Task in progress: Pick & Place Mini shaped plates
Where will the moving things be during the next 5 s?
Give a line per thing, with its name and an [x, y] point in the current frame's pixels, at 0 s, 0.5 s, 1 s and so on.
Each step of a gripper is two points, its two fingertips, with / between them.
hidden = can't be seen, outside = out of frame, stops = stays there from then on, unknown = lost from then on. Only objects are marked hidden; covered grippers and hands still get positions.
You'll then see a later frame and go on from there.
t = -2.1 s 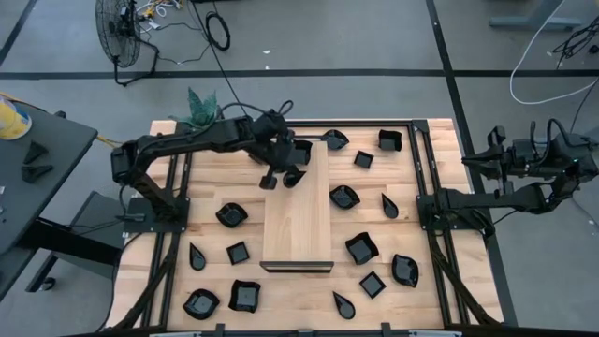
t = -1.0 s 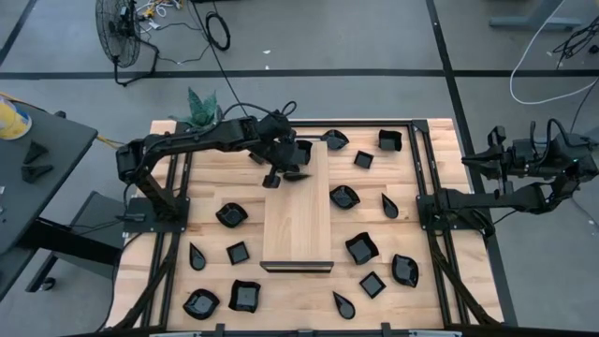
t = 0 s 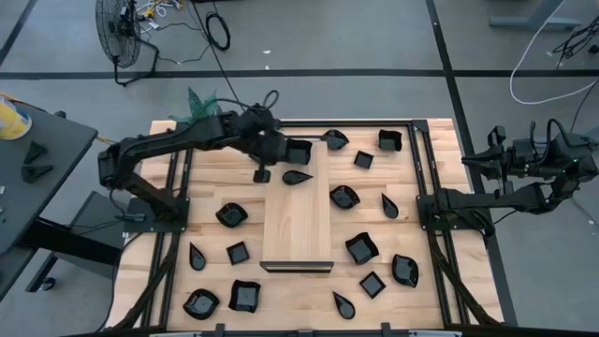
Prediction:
robot's left gripper: [289, 158]/[288, 161] [271, 154]/[269, 167] [260, 165]/[258, 177] [241, 181]/[243, 192] [237, 184]/[236, 195] [238, 192]/[236, 200] [238, 195]/[236, 203] [239, 196]/[237, 205] [241, 198]/[238, 207] stops

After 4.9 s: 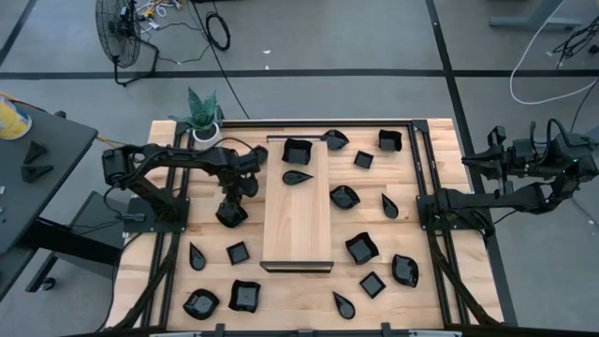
black leaf-shaped mini plate: [231, 215] [231, 215] [231, 215] [231, 215] [231, 215] [231, 216] [232, 216] [229, 214] [231, 204] [246, 201] [268, 203]
robot's left gripper: [244, 198]/[240, 207] [244, 198]/[240, 207] [244, 197]/[241, 207] [244, 198]/[241, 207] [240, 202]/[236, 211] [239, 205]/[237, 208] [238, 206]/[238, 207] [234, 203]/[234, 203] [231, 194]/[231, 194] [243, 184]/[243, 184] [272, 190]/[272, 190]

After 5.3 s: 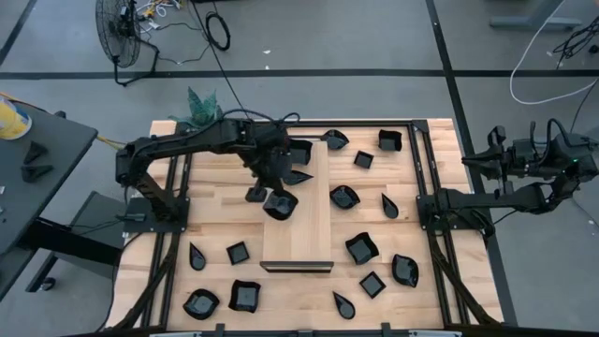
black leaf-shaped mini plate: [280, 204] [286, 202] [292, 199] stops
robot's left gripper: [283, 190]/[283, 190] [296, 190]/[296, 190] [295, 184]/[295, 184] [296, 186]/[296, 186] [297, 184]/[297, 185] [298, 185]/[297, 186] [298, 185]/[297, 189] [299, 183]/[297, 189] [285, 171]/[283, 177] [275, 157]/[274, 163] [258, 153]/[260, 164]

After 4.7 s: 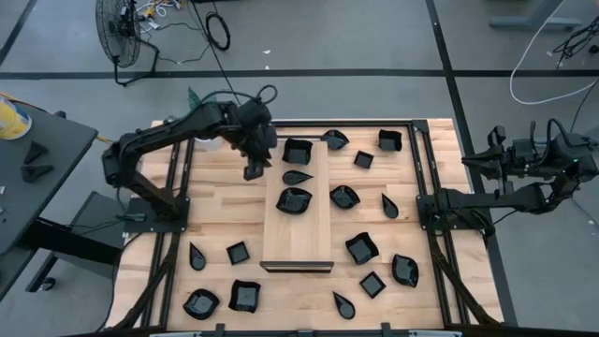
robot's left gripper: [271, 158]/[271, 166] [252, 146]/[256, 156] [247, 136]/[253, 143] [248, 139]/[254, 145] [252, 144]/[258, 149] [250, 145]/[256, 150] [254, 144]/[260, 149] [250, 148]/[257, 153] [243, 151]/[250, 156] [240, 161]/[249, 160] [243, 159]/[251, 155]

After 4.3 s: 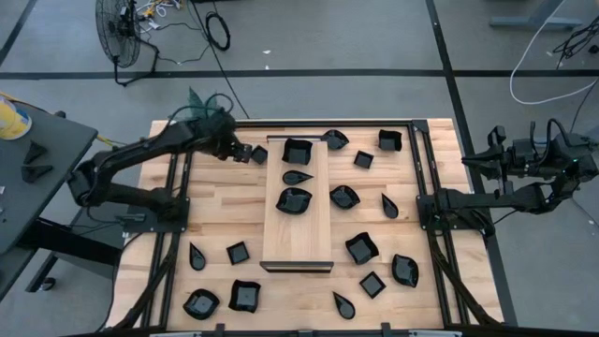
robot's left gripper: [238, 153]/[247, 155] [238, 165]/[247, 161] [245, 160]/[254, 155] [249, 158]/[258, 152] [250, 160]/[258, 155] [250, 163]/[258, 157] [254, 159]/[261, 154] [254, 160]/[260, 156] stops

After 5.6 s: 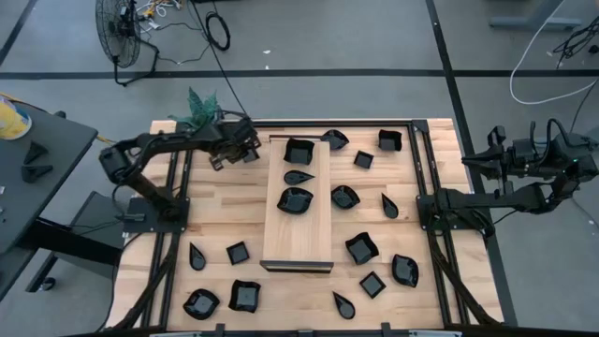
black square mini plate: [249, 154] [241, 155] [255, 173] [268, 190] [274, 199] [284, 217] [290, 230] [291, 233] stops
robot's left gripper: [244, 154]/[244, 154] [236, 156]/[237, 155] [253, 164]/[254, 164] [268, 186]/[268, 186] [270, 201]/[271, 201] [280, 216]/[280, 216] [285, 229]/[285, 229] [286, 233]/[286, 233] stops

